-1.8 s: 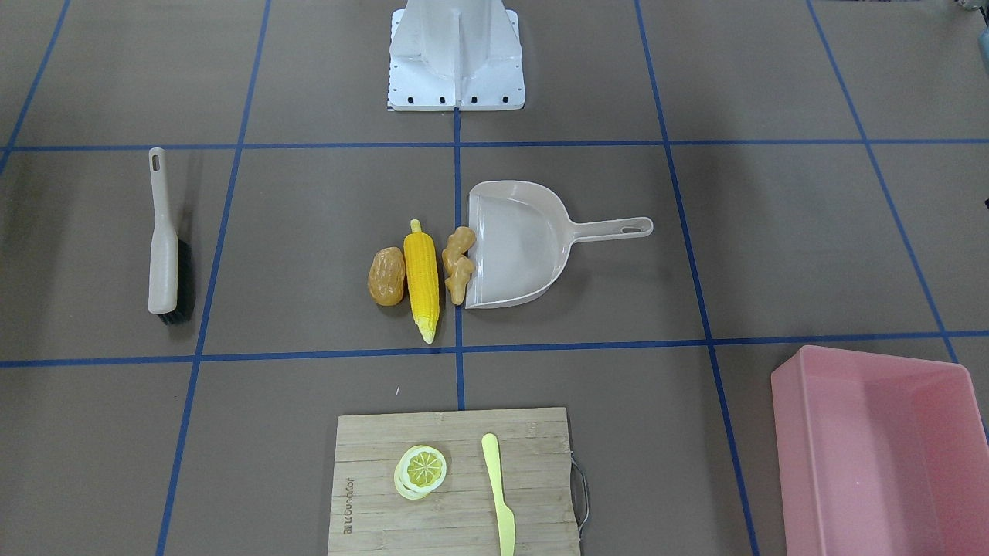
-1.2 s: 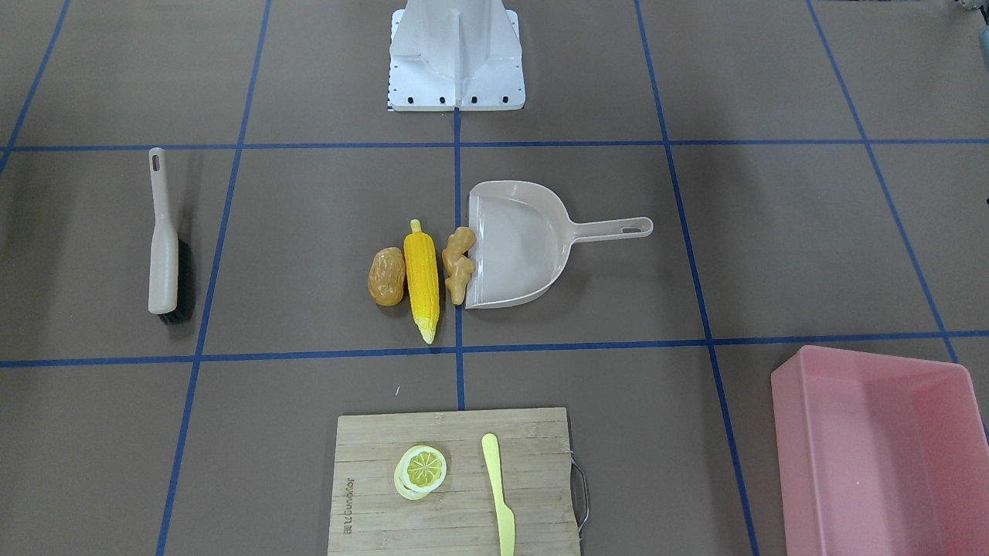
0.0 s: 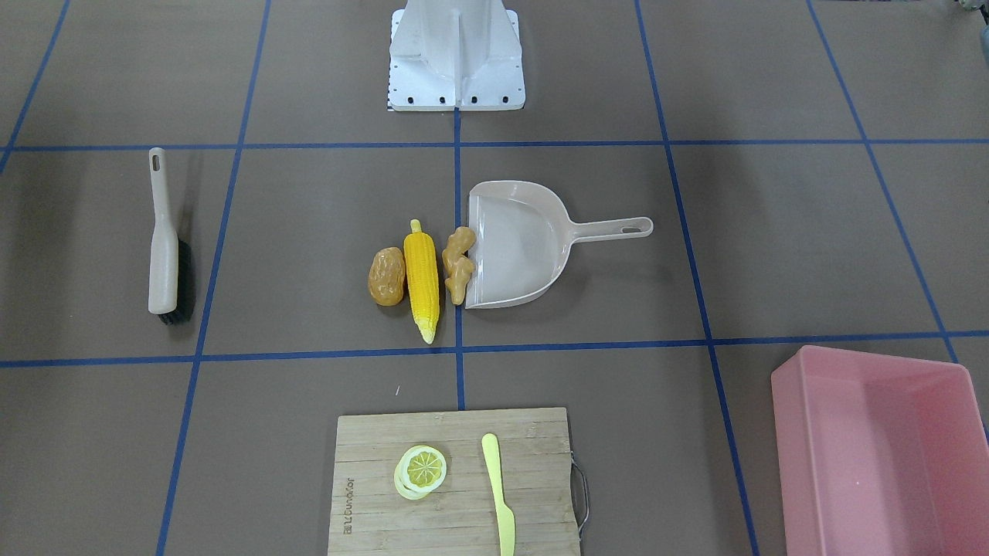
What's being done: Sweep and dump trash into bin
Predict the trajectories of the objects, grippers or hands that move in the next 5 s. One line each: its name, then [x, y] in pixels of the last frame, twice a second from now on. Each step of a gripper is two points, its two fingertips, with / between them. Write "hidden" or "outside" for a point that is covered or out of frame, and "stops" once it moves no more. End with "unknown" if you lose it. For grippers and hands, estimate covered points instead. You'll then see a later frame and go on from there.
white brush with black bristles: [165, 253] [165, 253] [165, 253] [165, 253] [165, 253] [165, 253] [165, 256] [163, 261] [195, 270] [250, 274] [295, 269]
robot's left gripper: outside outside/[987, 181] outside/[951, 169] [921, 193]/[857, 166] [822, 208]/[765, 170] [730, 212]/[681, 172] [707, 230]/[679, 183] [689, 257]/[667, 210] [661, 258]/[644, 213] [652, 252]/[635, 208] [646, 247]/[628, 204]
robot's right gripper: outside [8, 236]/outside [142, 228]/[82, 238] [198, 215]/[143, 223] [200, 195]/[147, 201] [196, 184]/[149, 189] [183, 188]/[166, 190] [173, 189]/[158, 191] [209, 199]/[193, 202] [269, 193]/[252, 196] [301, 185]/[284, 187]

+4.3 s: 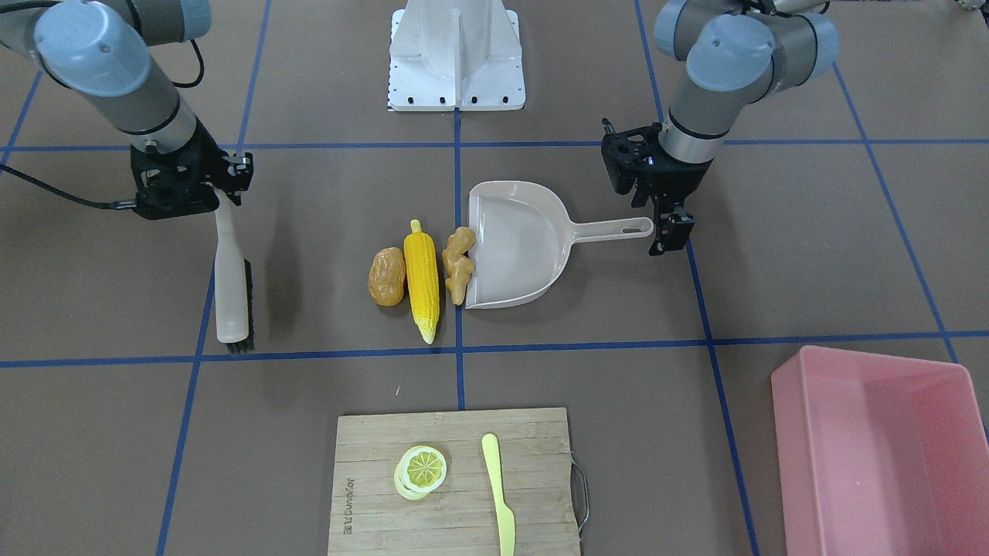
white brush with black bristles: [232, 276] [276, 271] [321, 265] [363, 271] [395, 269] [422, 263] [446, 257] [461, 255] [475, 252] [442, 235] [406, 217]
yellow corn cob: [422, 281] [422, 281] [422, 281] [436, 279] [455, 275] [474, 270] [491, 265] [500, 262] [508, 260] [504, 263] [499, 267]
brown potato: [386, 276] [386, 276] [386, 276] [402, 272] [423, 261] [445, 246] [464, 234] [466, 227] [468, 220] stops
tan ginger root: [457, 264] [457, 264] [457, 264] [465, 261] [483, 258] [506, 256] [525, 255] [531, 255] [537, 255] stops
robot's left gripper: [654, 254]/[637, 210] [648, 248]/[630, 205] [641, 247]/[624, 203] [637, 244]/[621, 201] [634, 242]/[618, 199] [637, 241]/[621, 197] [640, 241]/[623, 197] [639, 240]/[623, 197] [644, 238]/[628, 195] stops
robot's right gripper: [244, 200]/[227, 202] [291, 186]/[274, 188] [316, 190]/[300, 193] [350, 204]/[335, 207] [387, 205]/[372, 208] [412, 199]/[398, 203] [434, 194]/[420, 198] [453, 187]/[439, 192] [467, 182]/[453, 186] [441, 162]/[427, 166] [407, 140]/[392, 144]

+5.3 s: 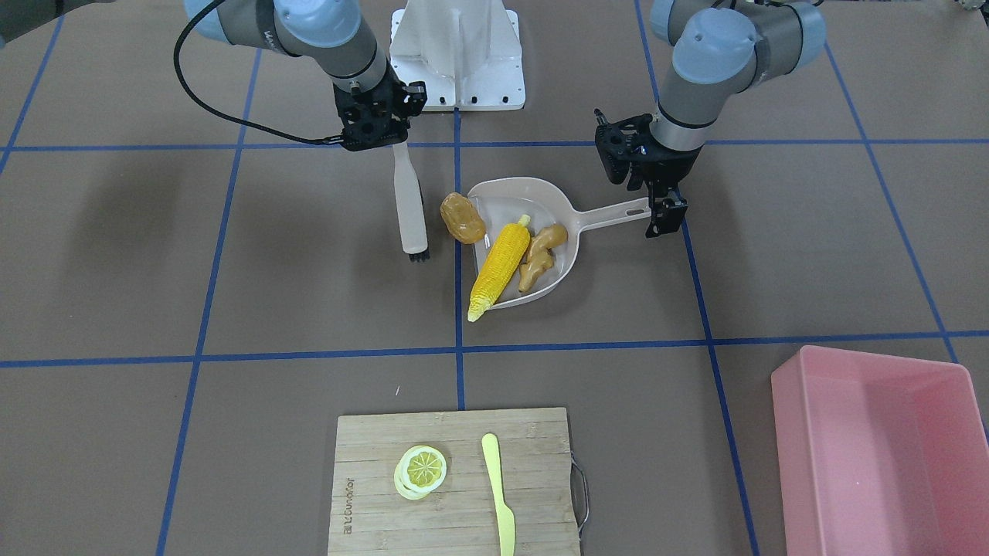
white brush with black bristles: [410, 196] [424, 190] [438, 185] [454, 197] [478, 203] [472, 199] [459, 194] [430, 198] [364, 222] [285, 248] [206, 273]
yellow corn cob: [499, 267] [499, 267] [499, 267] [499, 267] [507, 270] [513, 271] [518, 273] stops
brown potato: [462, 218] [468, 218] [473, 218] [483, 215] [509, 208] [517, 209] stops
robot's left gripper: [650, 236]/[633, 194] [653, 235]/[635, 192] [653, 236]/[635, 193] [653, 238]/[636, 195] [654, 239]/[637, 196] [654, 240]/[637, 197] [654, 242]/[637, 200] [653, 240]/[632, 198] [648, 234]/[625, 191] [633, 221]/[620, 193] [623, 211]/[623, 210]
robot's right gripper: [407, 125]/[393, 128] [417, 105]/[403, 108] [436, 117]/[422, 121] [447, 128]/[433, 132] [472, 137]/[459, 141] [490, 134]/[476, 139] [472, 128]/[458, 133] [431, 118]/[417, 122] [378, 141]/[363, 144] [305, 178]/[290, 180] [227, 198]/[209, 199]

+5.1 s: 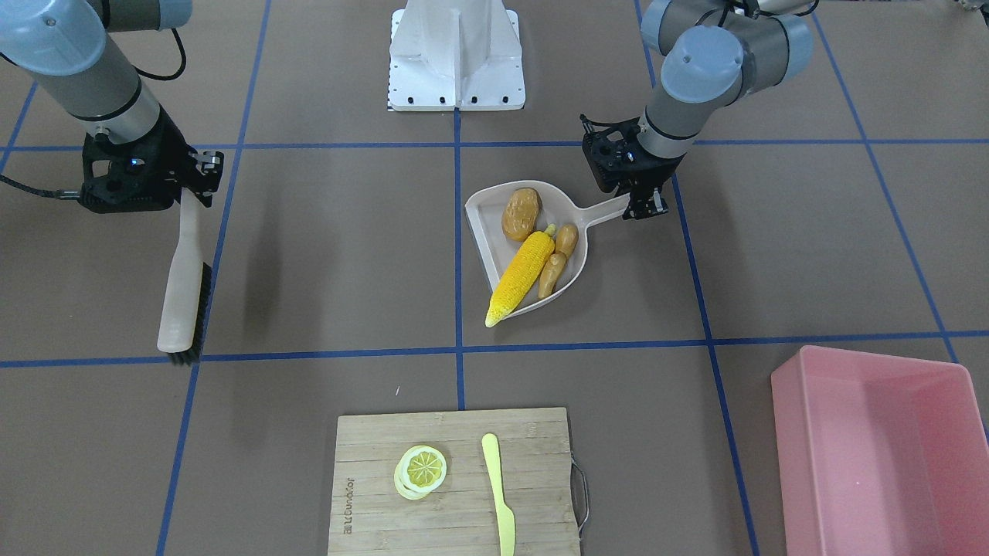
white brush with black bristles: [185, 280] [119, 273] [53, 266] [28, 263] [17, 262] [18, 260] [20, 257] stops
white dustpan: [536, 241] [537, 245] [538, 249] [616, 281] [714, 318] [808, 344] [903, 369] [942, 383] [948, 390] [953, 387] [885, 354]
yellow corn cob: [521, 275] [524, 280] [528, 285] [606, 319] [706, 360] [811, 386] [916, 412] [924, 441] [875, 472] [850, 489] [844, 493]
brown potato: [521, 213] [519, 217] [518, 220] [579, 254] [659, 296] [753, 327] [847, 357] [877, 377] [868, 390] [837, 419] [820, 438]
tan ginger root: [556, 261] [560, 263] [563, 265] [639, 295] [735, 331] [834, 348] [933, 366] [952, 410] [923, 470] [898, 514] [888, 530]
robot's left gripper: [623, 211]/[622, 210] [619, 208]/[619, 207] [621, 202]/[620, 201] [667, 211]/[666, 210] [791, 227]/[789, 226] [916, 242]/[914, 241] outside outside outside outside outside
robot's right gripper: [209, 202]/[191, 203] [143, 201]/[124, 201] [85, 196]/[67, 196] [46, 199]/[29, 199] [45, 197]/[29, 197] [45, 192]/[30, 192] [45, 191]/[30, 192] [47, 190]/[31, 191] [50, 191]/[28, 192] [49, 191]/outside outside

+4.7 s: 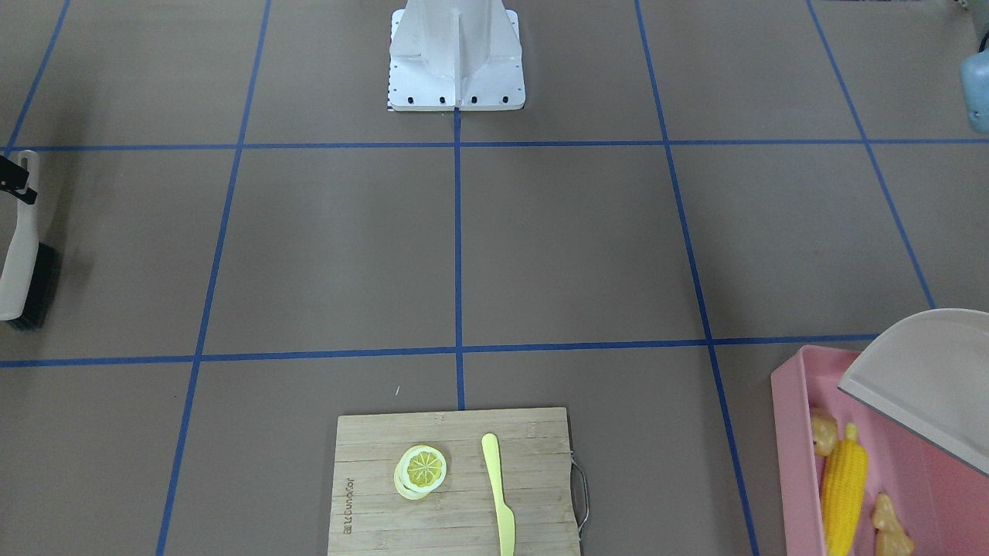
white dustpan: [955, 383] [834, 332] [713, 282] [592, 231] [572, 229] [558, 230] [549, 231] stops
robot's left gripper: outside outside [877, 243]/[876, 241] [695, 218]/[695, 217] [640, 220]/[640, 218] [631, 220]/[631, 213] [636, 236]/[635, 183] [777, 280]/[750, 225] outside/[941, 258] outside outside
robot's right gripper: [33, 200]/outside outside outside outside outside outside outside outside outside stops

